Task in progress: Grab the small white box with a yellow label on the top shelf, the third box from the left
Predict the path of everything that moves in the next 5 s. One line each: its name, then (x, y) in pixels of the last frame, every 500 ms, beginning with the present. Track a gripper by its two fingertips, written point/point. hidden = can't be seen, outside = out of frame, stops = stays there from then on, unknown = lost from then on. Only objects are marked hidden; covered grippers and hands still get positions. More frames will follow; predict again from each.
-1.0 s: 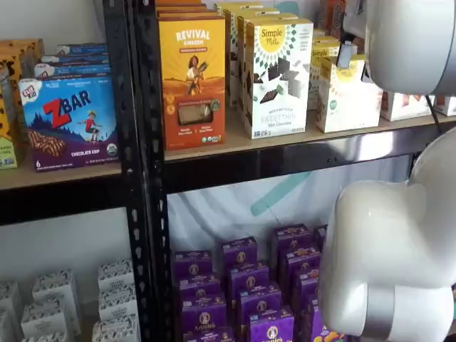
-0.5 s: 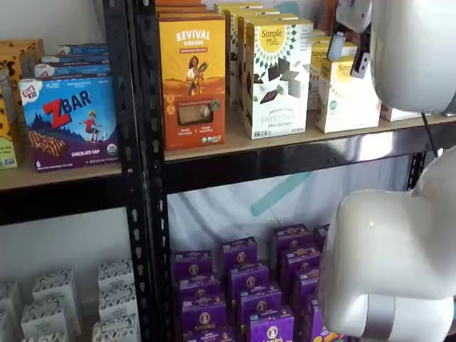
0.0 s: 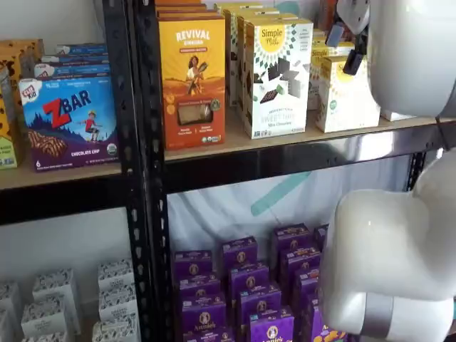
small white box with yellow label: (349, 93) (349, 93) (349, 93) (349, 93) (350, 94) (351, 94) (351, 95) (353, 95) (358, 95) (364, 106) (371, 118)
robot gripper: (331, 46)/(349, 73) (333, 53)/(351, 80) (335, 61)/(353, 87) (337, 63)/(357, 90) (339, 66)/(355, 93) (340, 70)/(353, 93) (343, 80)/(349, 93) (344, 81)/(350, 93) (349, 81)/(355, 93) (355, 92)/(361, 105) (360, 102)/(367, 116)

